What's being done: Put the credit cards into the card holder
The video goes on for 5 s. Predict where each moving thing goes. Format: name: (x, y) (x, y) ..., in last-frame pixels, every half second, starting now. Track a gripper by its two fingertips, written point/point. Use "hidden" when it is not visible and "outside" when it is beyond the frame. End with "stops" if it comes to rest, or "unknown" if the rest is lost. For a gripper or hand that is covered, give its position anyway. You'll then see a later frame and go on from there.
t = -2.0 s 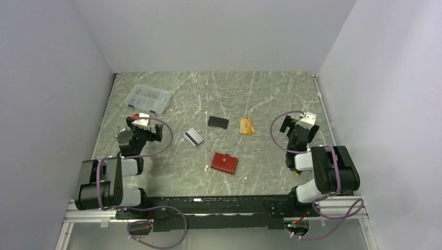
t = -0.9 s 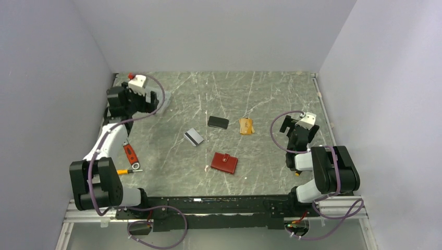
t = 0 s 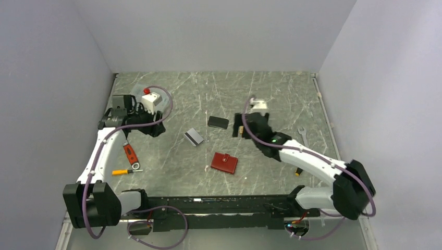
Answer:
red leather card holder: (224, 163) (224, 163) (224, 163) (224, 163) (224, 163) (223, 163) (220, 164) (217, 165) (215, 164) (215, 162) (215, 160)
robot's left gripper: (155, 124)/(165, 130) (162, 131)/(176, 142) (174, 140)/(188, 150) (185, 148)/(198, 154) (193, 151)/(205, 158) (196, 152)/(208, 159) (204, 156)/(212, 168) (201, 151)/(210, 162) (203, 157)/(213, 164) (204, 154)/(211, 158) (213, 149)/(213, 149)
robot's right gripper: (235, 126)/(255, 126) (230, 154)/(250, 150) (227, 163)/(244, 157) (227, 161)/(239, 157) (230, 156)/(239, 154) (226, 163)/(231, 161) (226, 167)/(228, 167) (227, 167)/(227, 167) (225, 167)/(225, 167) stops

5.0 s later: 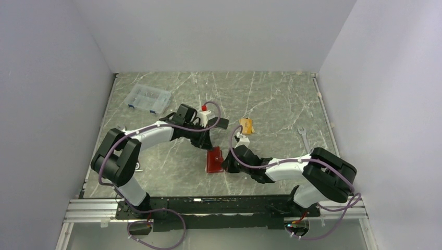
robot's right gripper: (223, 165)/(223, 165) (226, 165)/(238, 163) (224, 167)/(235, 160) (219, 164)/(229, 157) (215, 164)/(223, 156) (214, 163)/(218, 157) (214, 161)/(214, 161) (222, 156)/(222, 156) (228, 155)/(232, 154) (216, 166)/(228, 156) (211, 170)/(220, 159)

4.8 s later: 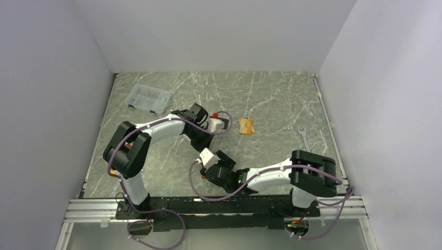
robot's right gripper: (212, 168)/(222, 157) (208, 168)/(216, 156) (210, 163)/(216, 155) (210, 161)/(211, 161) (223, 156)/(223, 156) (223, 154)/(231, 149) (219, 171)/(229, 158) (214, 173)/(222, 157) (212, 169)/(218, 157) (215, 164)/(219, 157) (217, 161)/(217, 161)

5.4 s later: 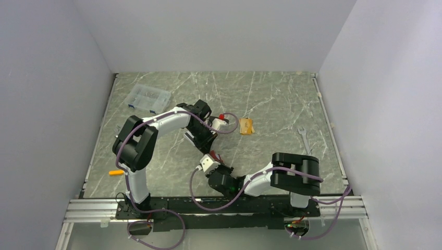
red leather card holder: (217, 162) (219, 164) (221, 168) (225, 169) stops
robot's left gripper: (208, 156)/(208, 156) (207, 159)/(207, 159) (209, 160)/(210, 161) (209, 137)/(213, 142) (180, 124)/(187, 132) (180, 124)/(185, 135) (181, 124)/(185, 137) (183, 124)/(184, 138) (185, 127)/(183, 137) (189, 136)/(187, 138) (191, 138)/(190, 140)
robot's right gripper: (218, 160)/(218, 160) (222, 152)/(222, 152) (230, 154)/(230, 154) (238, 164)/(247, 165) (230, 133)/(243, 135) (210, 132)/(222, 133) (199, 129)/(210, 130) (198, 129)/(208, 130) (201, 133)/(210, 134) (209, 134)/(219, 136) (210, 134)/(219, 136)

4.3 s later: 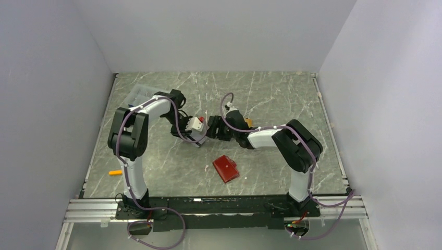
silver card with black stripe: (198, 139) (200, 140) (202, 141) (201, 141) (200, 141) (205, 143) (212, 146) (212, 146) (208, 146) stops
robot's left gripper: (187, 135)/(185, 139) (191, 138)/(190, 141) (184, 131)/(183, 134) (186, 132)/(185, 135) (186, 134)/(186, 135) (191, 136)/(191, 138) (199, 142)/(199, 143) (199, 143)/(199, 144) (199, 143)/(199, 144) (191, 136)/(191, 136) (198, 149)/(197, 151)
robot's right gripper: (205, 134)/(215, 135) (211, 134)/(220, 136) (205, 134)/(214, 136) (205, 136)/(214, 138) (212, 138)/(221, 141) (214, 137)/(223, 141) (214, 138)/(222, 142) (221, 139)/(232, 144) (210, 144)/(219, 148) (213, 142)/(223, 145) (210, 135)/(219, 137)

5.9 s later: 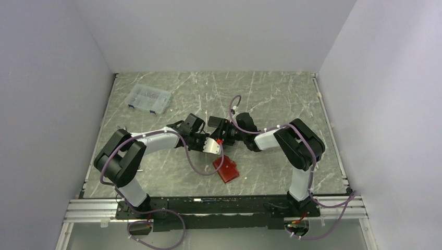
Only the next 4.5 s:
robot's left gripper: (203, 145)/(202, 146) (198, 145)/(198, 146) (203, 139)/(203, 140) (206, 141)/(206, 142) (205, 140)/(205, 141) (208, 141)/(207, 142) (211, 140)/(211, 141) (213, 141)/(213, 141) (197, 117)/(198, 128) (188, 119)/(190, 130)

